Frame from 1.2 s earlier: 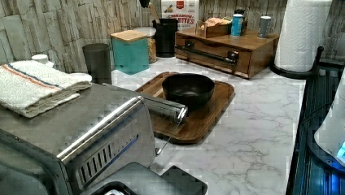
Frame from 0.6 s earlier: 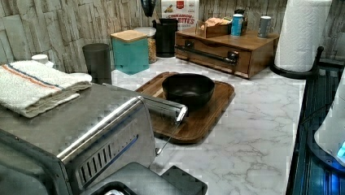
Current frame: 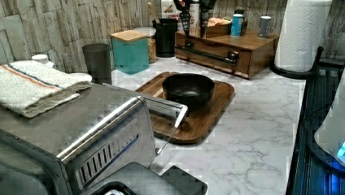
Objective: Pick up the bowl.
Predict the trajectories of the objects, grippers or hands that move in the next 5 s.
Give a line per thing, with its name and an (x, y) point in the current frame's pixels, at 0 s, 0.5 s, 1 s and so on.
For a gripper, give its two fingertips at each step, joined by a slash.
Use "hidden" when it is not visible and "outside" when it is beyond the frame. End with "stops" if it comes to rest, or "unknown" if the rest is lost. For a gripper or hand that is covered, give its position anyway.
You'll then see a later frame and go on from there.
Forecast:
black bowl: (188, 92) (188, 92) (188, 92) (187, 92) (187, 92) (186, 92) (183, 83) (178, 71) (172, 57) (163, 39) (155, 21)
robot gripper: (188, 38)/(202, 37) (187, 44)/(215, 45) (200, 71)/(229, 68) (202, 75)/(223, 74) (205, 80)/(217, 80) (207, 85)/(212, 86) (205, 77)/(208, 78) (201, 66)/(205, 67) (195, 51)/(198, 52) (182, 30)/(186, 31) (170, 10)/(174, 10)

